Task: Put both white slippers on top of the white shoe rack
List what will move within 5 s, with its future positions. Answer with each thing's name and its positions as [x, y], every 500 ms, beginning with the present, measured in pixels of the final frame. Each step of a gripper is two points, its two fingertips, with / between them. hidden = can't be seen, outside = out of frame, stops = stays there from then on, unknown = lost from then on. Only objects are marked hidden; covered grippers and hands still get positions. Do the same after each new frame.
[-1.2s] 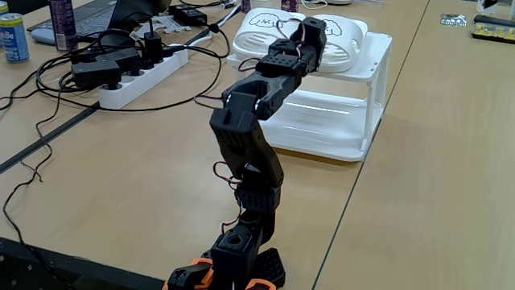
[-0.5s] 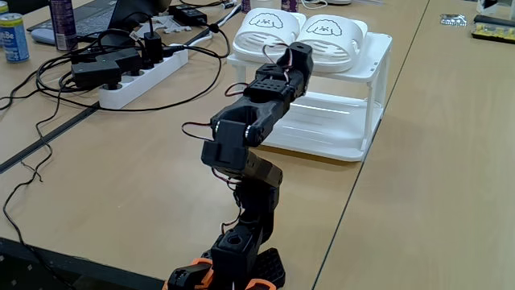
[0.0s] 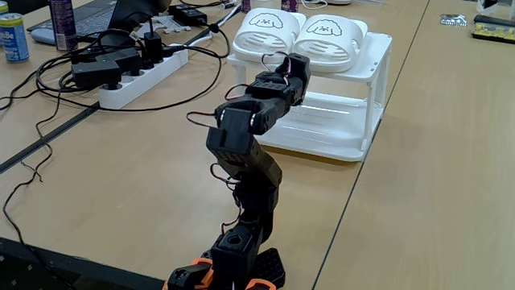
gripper: [307, 64]/[306, 65] [314, 52]/[313, 53] [331, 53]/[331, 54] [321, 65]/[321, 66] [303, 23]/[303, 24] [258, 14]/[258, 13] [230, 52]/[231, 50] stops

